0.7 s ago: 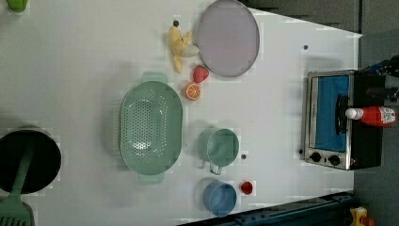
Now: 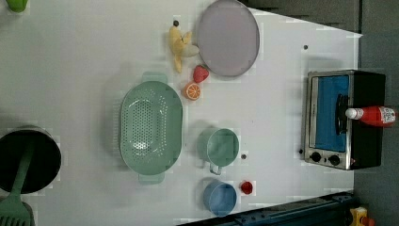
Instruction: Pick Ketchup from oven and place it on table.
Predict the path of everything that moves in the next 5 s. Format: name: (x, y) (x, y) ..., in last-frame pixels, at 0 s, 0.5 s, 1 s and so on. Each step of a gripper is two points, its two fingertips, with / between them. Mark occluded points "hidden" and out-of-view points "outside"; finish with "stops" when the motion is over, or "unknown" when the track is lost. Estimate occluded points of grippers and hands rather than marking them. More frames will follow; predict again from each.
red ketchup bottle: (375, 116) (375, 116) (375, 116) (375, 116) (375, 116) (375, 116) (375, 115) hidden hidden (366, 102) (302, 113)
robot gripper: outside outside outside outside (385, 102)/(383, 130) (385, 104)/(382, 130) (385, 106)/(382, 129) outside outside outside (292, 98)/(319, 115)

